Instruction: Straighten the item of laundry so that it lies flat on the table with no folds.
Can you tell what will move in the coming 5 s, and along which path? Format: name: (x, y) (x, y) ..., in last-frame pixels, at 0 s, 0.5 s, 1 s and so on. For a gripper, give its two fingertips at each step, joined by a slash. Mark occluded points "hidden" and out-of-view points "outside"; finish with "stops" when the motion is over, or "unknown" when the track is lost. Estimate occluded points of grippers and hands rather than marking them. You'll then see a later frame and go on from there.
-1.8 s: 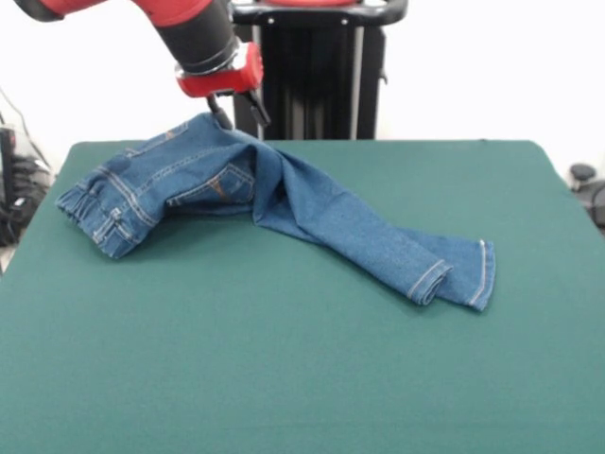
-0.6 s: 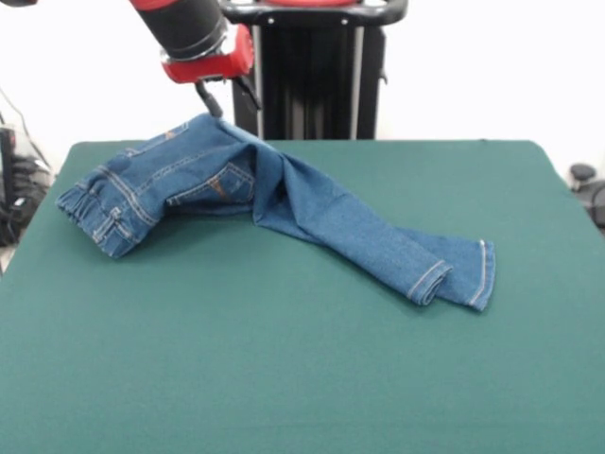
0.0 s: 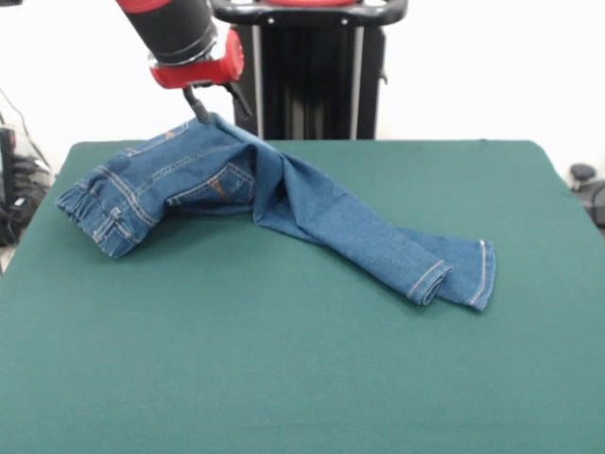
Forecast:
blue denim jeans: (274, 208) (275, 208) (275, 209) (275, 210) (275, 211) (274, 212) (275, 215) (278, 227) (280, 233) (281, 236) (282, 240)
gripper: (243, 119)/(214, 122) (258, 134)/(230, 138) (279, 144)/(252, 150) (286, 151)/(260, 157) (274, 162)/(274, 162) (274, 164)/(274, 164) (281, 164)/(281, 164) (318, 170)/(318, 170) (340, 179)/(340, 179) (329, 191)/(329, 191) (320, 206)/(320, 206)

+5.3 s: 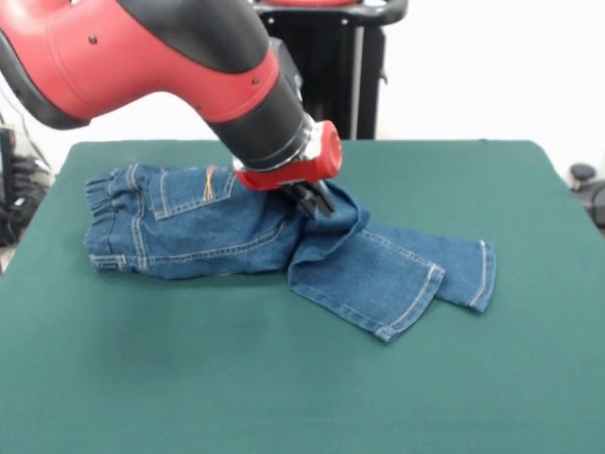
blue denim jeans: (283, 242) (283, 244) (284, 247) (284, 249) (284, 251) (284, 252) (285, 254) (285, 257) (284, 258) (281, 261) (279, 264)
gripper: (325, 213)/(325, 213) (333, 224)/(333, 224) (335, 235)/(335, 235) (331, 251)/(331, 251) (320, 262)/(320, 262) (313, 264)/(313, 264) (315, 272)/(315, 272) (309, 285)/(309, 285) (290, 287)/(290, 287) (265, 281)/(265, 281) (256, 286)/(256, 286)

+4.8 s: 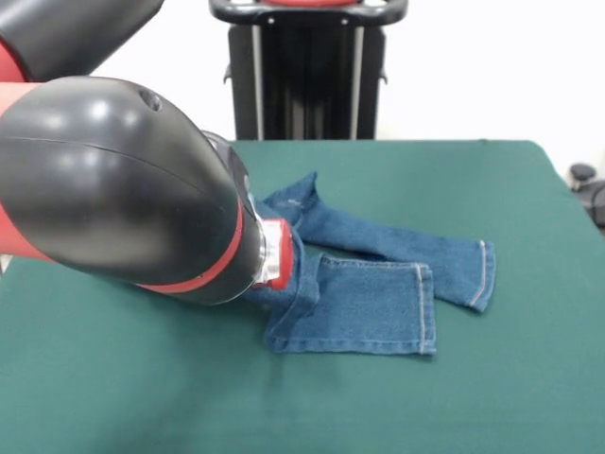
blue denim jeans: (279, 263) (280, 265) (280, 266) (280, 266) (281, 269) (281, 272) (281, 274) (283, 276) (286, 278) stops
gripper: (259, 282)/(259, 282) (261, 288)/(261, 288) (267, 296)/(267, 296) (265, 297)/(265, 297) (273, 298)/(273, 298) (262, 303)/(262, 303) (254, 309)/(254, 309) (264, 314)/(264, 314) (282, 315)/(278, 316) (313, 316)/(267, 322) (327, 316)/(280, 326)

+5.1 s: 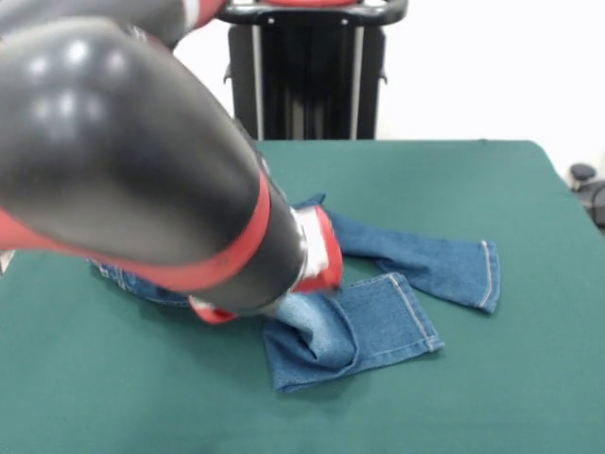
gripper: (332, 296)/(286, 311) (317, 229)/(276, 253) (336, 249)/(296, 271) (357, 255)/(319, 276) (355, 246)/(319, 266) (356, 257)/(319, 275) (368, 267)/(333, 285) (383, 252)/(349, 269) (390, 249)/(355, 265) (382, 266)/(347, 281) (372, 287)/(337, 300)

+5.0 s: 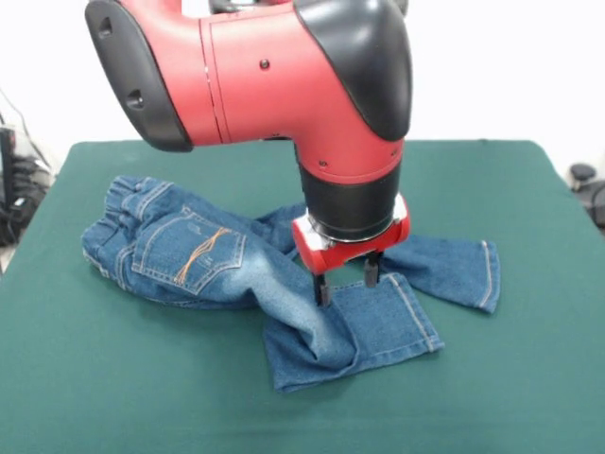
gripper: (372, 287)/(337, 300) (379, 290)/(344, 303) (404, 274)/(370, 287) (402, 270)/(368, 281) (381, 280)/(347, 290) (384, 286)/(351, 295) (399, 303)/(366, 312) (400, 315)/(367, 324) (401, 316)/(367, 324) (402, 318)/(368, 325) (405, 322)/(369, 327)

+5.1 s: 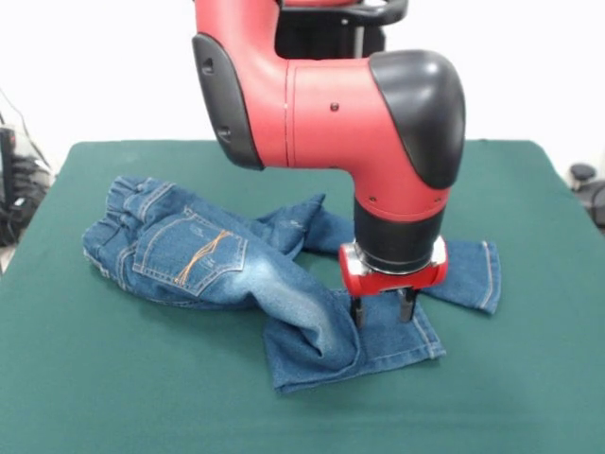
blue denim jeans: (288, 280) (288, 280) (289, 280) (289, 280) (290, 281) (290, 281) (291, 282) (295, 286) (301, 294) (309, 301) (314, 305)
gripper: (406, 325)/(370, 328) (407, 333)/(370, 330) (408, 336)/(371, 331) (412, 340)/(375, 335) (413, 342)/(376, 336) (414, 343)/(377, 336) (417, 346)/(380, 336) (439, 371)/(400, 360) (470, 410)/(428, 396) (495, 438)/(449, 423) outside/(477, 445)

